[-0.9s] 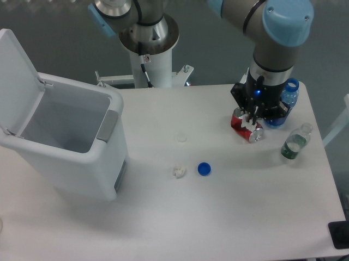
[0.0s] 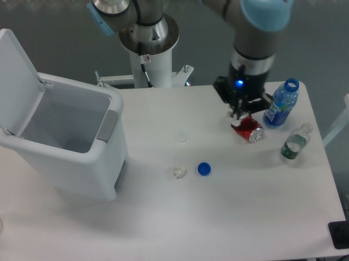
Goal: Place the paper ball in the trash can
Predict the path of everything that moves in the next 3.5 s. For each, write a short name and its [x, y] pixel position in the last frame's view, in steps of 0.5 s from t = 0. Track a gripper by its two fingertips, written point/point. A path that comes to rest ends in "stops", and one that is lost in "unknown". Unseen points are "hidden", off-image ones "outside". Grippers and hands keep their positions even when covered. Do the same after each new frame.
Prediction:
white crumpled paper ball: [236, 119] [181, 109] [119, 108] [94, 131] [74, 149] hidden hidden hidden
gripper: [242, 116]/[239, 115] [182, 105]/[181, 104] [126, 105]/[125, 104] [88, 112]/[80, 106] [79, 116]/[52, 92] [106, 119]/[75, 96] [209, 119]/[171, 107] [267, 135]/[233, 123]

